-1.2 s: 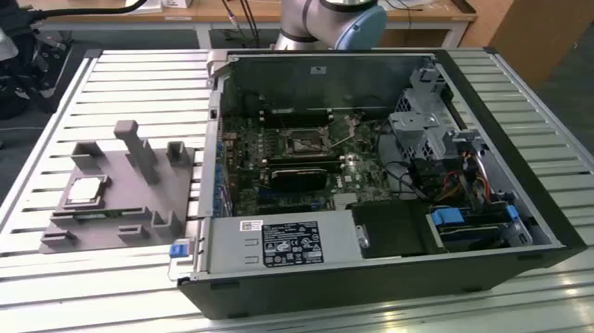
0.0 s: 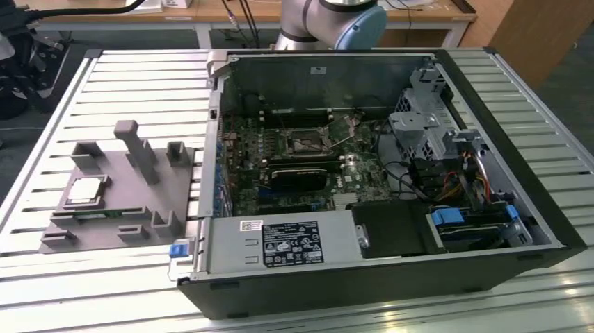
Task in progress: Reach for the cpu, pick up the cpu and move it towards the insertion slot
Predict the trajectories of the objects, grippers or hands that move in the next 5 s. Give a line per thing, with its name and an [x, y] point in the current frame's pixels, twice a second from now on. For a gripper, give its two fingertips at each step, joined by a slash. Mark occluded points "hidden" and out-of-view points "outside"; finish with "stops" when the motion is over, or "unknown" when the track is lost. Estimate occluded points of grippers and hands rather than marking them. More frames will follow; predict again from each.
gripper: [50, 109]/[50, 109] [48, 109]/[47, 109] [45, 110]/[44, 110] [43, 112]/[43, 112] [43, 114]/[43, 115] [44, 117]/[44, 117] [45, 121]/[45, 121] stops

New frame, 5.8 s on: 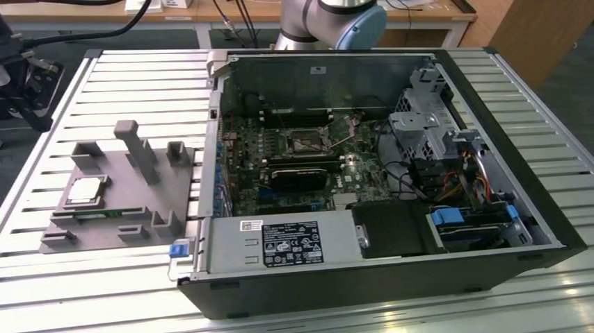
gripper: [46, 127]/[46, 127] [47, 128]/[46, 128] [47, 129]/[46, 129] [48, 130]/[47, 130] [50, 132]/[49, 132] [60, 134]/[42, 135] [67, 134]/[36, 136] [72, 135]/[33, 137] [73, 137]/[35, 139] [74, 139]/[36, 141] [75, 142]/[38, 144]

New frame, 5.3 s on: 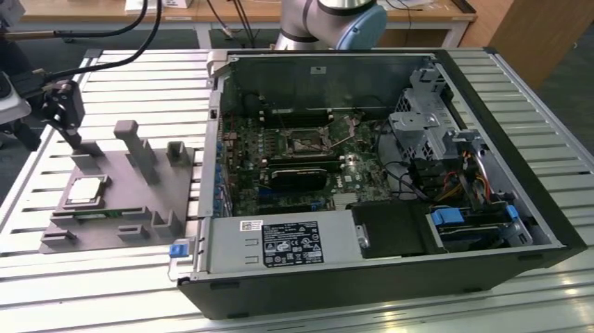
gripper: [77, 144]/[39, 147] [79, 148]/[42, 150] [80, 150]/[43, 153] [81, 152]/[45, 155] [82, 154]/[46, 156] [83, 156]/[47, 158] [84, 157]/[49, 159] [86, 159]/[50, 161] [87, 161]/[52, 163] [88, 163]/[53, 166] [89, 165]/[55, 167]

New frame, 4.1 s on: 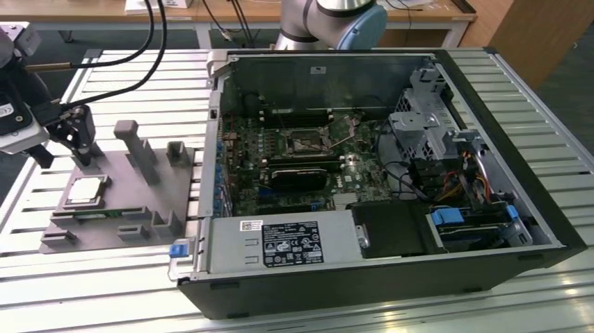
gripper: [87, 161]/[52, 164] [88, 164]/[54, 166] [89, 165]/[55, 168] [90, 167]/[56, 169] [92, 169]/[58, 172] [93, 171]/[59, 174] [94, 173]/[61, 176] [98, 175]/[58, 177] [100, 176]/[59, 179] [102, 179]/[61, 182] [102, 181]/[61, 184]

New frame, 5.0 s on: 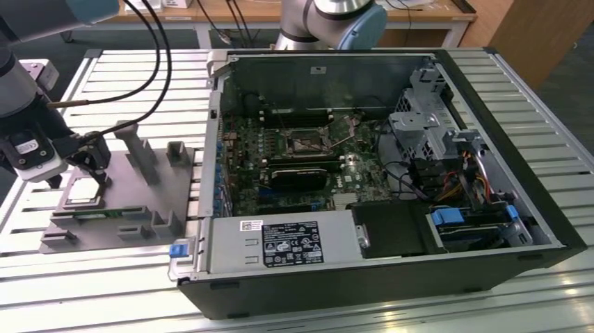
gripper: [102, 181]/[61, 184] [101, 182]/[61, 185] [102, 183]/[63, 186] [102, 186]/[63, 189] [103, 187]/[64, 190] [106, 187]/[63, 190] [106, 188]/[64, 191] [106, 188]/[65, 190] [104, 188]/[67, 191] stops

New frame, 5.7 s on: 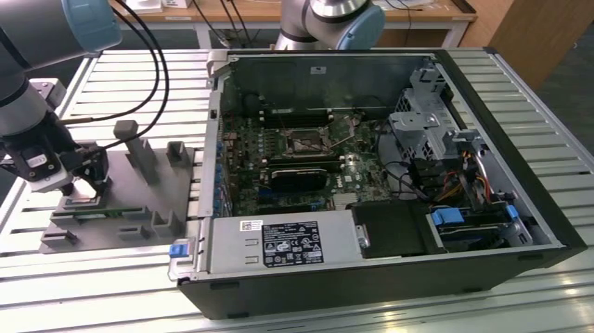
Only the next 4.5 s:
silver square CPU: [84, 190] [83, 188] [80, 185] [77, 182] [74, 179] [72, 177] [69, 174] [66, 171] [62, 166] [58, 161]
gripper: [100, 190]/[73, 191] [99, 188]/[72, 190] [97, 185]/[69, 187] [95, 183]/[67, 184] [92, 180]/[64, 181] [90, 177]/[61, 179] [88, 175]/[59, 177] [85, 172]/[56, 173] [81, 166]/[51, 168] [77, 161]/[46, 163]

